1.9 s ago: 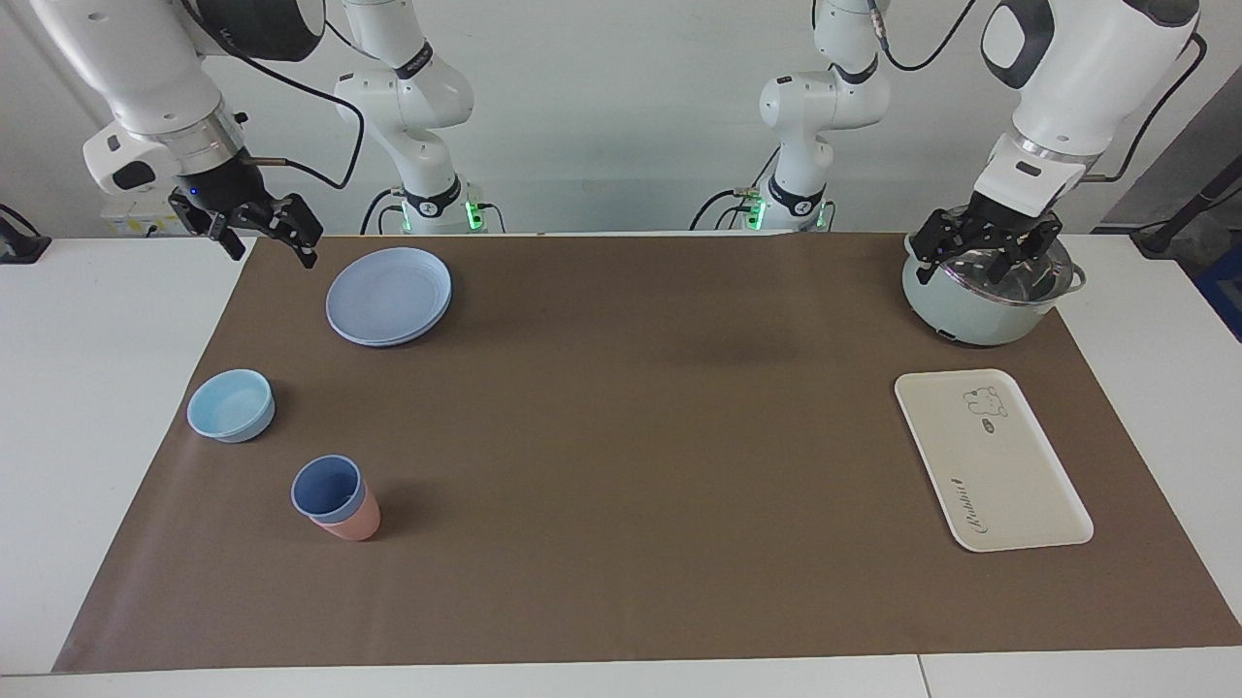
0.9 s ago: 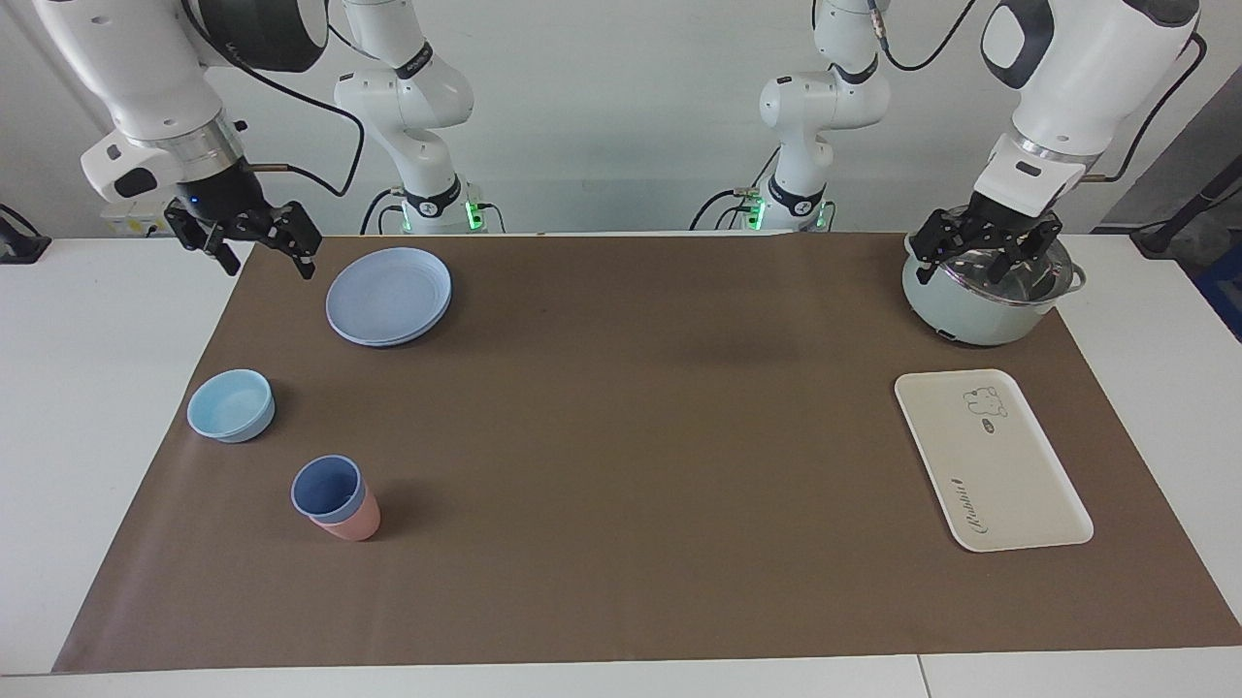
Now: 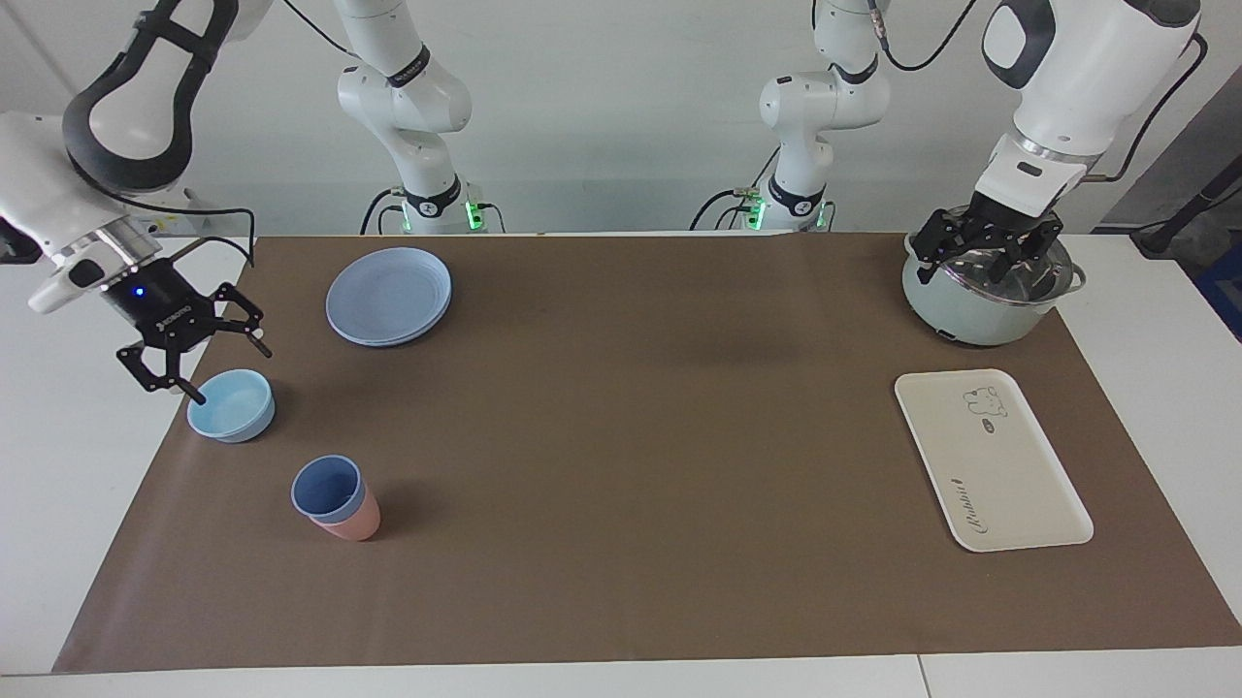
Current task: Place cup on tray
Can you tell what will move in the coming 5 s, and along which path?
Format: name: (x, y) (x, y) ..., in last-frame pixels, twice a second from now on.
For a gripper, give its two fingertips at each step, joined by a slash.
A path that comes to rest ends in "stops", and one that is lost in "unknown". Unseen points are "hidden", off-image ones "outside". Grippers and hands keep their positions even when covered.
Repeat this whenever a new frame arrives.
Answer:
blue cup: (334, 496) (334, 496) (334, 496) (334, 496) (330, 498) (335, 497) (338, 496) (347, 488) (377, 435) (443, 375) (496, 341)
pink cup: (344, 508) (344, 508) (344, 508) (344, 508) (342, 508) (345, 508) (347, 508) (353, 498) (370, 441) (423, 378) (465, 343)
robot's left gripper: (927, 278)/(993, 277) (930, 278)/(995, 277) (930, 278)/(995, 277) (930, 278)/(995, 276) (929, 277)/(994, 276) (929, 277)/(994, 276) (928, 277)/(993, 276) (917, 277)/(983, 277) (888, 279)/(949, 284) (751, 287)/(799, 301) (648, 349)/(682, 359)
robot's right gripper: (206, 401)/(268, 358) (232, 438)/(287, 392) (241, 466)/(297, 420) (287, 510)/(340, 464) (300, 523)/(353, 477) (315, 527)/(367, 481) (333, 529)/(378, 489) (333, 525)/(380, 484) (355, 472)/(405, 430) (422, 401)/(466, 362) (469, 364)/(506, 328)

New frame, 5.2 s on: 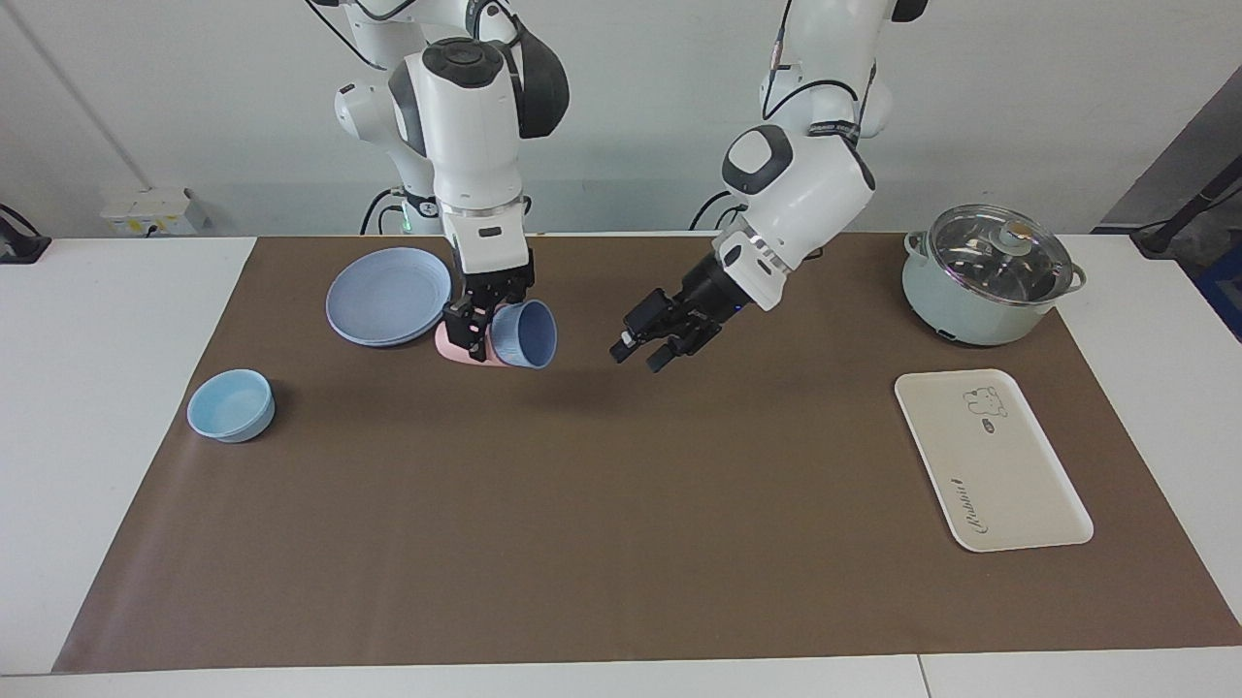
blue cup: (512, 335) (532, 333) (532, 332) (534, 328) (553, 320) (645, 344) (796, 400) (942, 412) (1038, 421) (1031, 432) (1027, 441)
pink cup: (477, 337) (495, 335) (493, 335) (497, 337) (499, 337) (502, 336) (482, 348) (421, 402) (371, 453) (352, 486) (342, 506)
robot's left gripper: (618, 357)/(650, 366) (563, 334)/(592, 345) (556, 332)/(564, 335) (561, 335)/(564, 336) (585, 327)/(587, 328) (674, 347)/(677, 348) (841, 401)/(844, 402) (1027, 409)/(1031, 410) (1077, 413)/(1081, 413) (1064, 428)/(1067, 427) (1063, 432)/(1072, 431)
robot's right gripper: (480, 358)/(514, 323) (503, 355)/(532, 320) (500, 356)/(530, 321) (500, 355)/(529, 321) (499, 355)/(529, 320) (499, 355)/(529, 321) (472, 370)/(508, 337) (404, 416)/(458, 379) (334, 487)/(393, 448) (309, 513)/(366, 477) (318, 523)/(372, 490)

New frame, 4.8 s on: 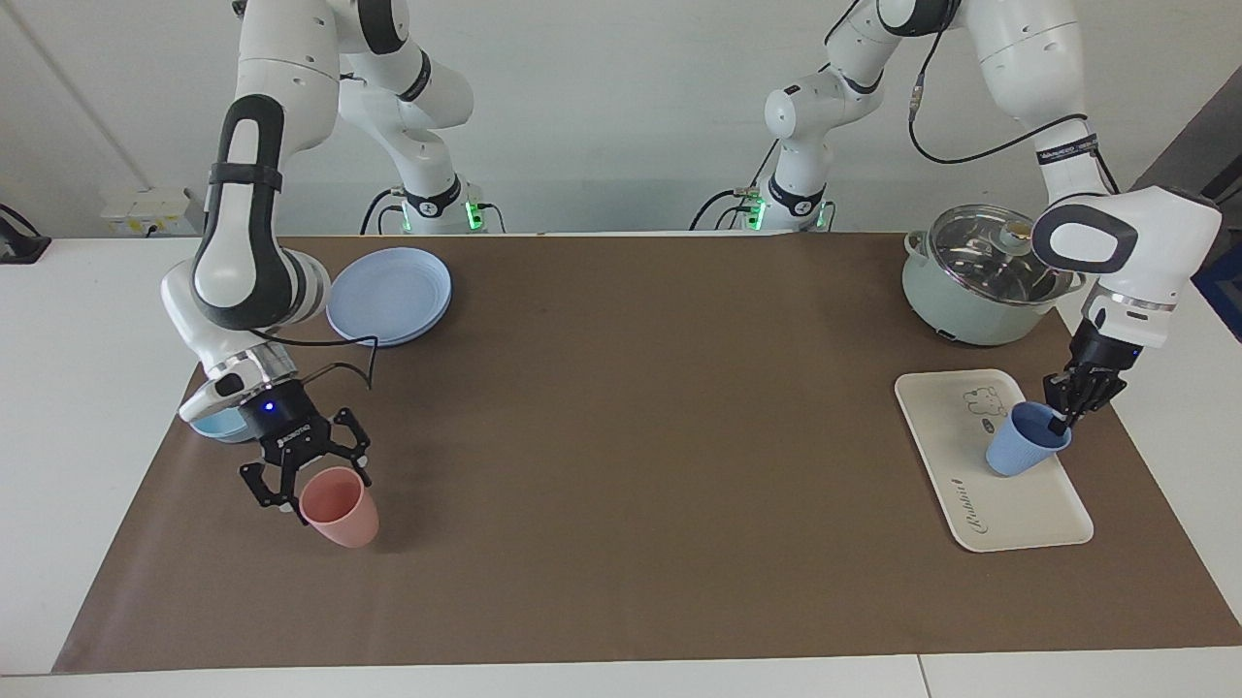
robot's left gripper: (1061, 431)/(1064, 431) (1059, 429)/(1094, 428) (1048, 367)/(1092, 373) (974, 308)/(1034, 315) (973, 268)/(1040, 272) (963, 284)/(1033, 287) (951, 293)/(1019, 296) (949, 291)/(1016, 294) (944, 289)/(1011, 292) (941, 288)/(1008, 291) (930, 288)/(998, 293)
robot's right gripper: (313, 523)/(368, 489) (327, 517)/(379, 486) (324, 515)/(383, 479) (302, 489)/(369, 456) (282, 469)/(350, 433) (265, 427)/(335, 391) (243, 359)/(320, 344) (237, 273)/(312, 273) (253, 257)/(324, 259) stops

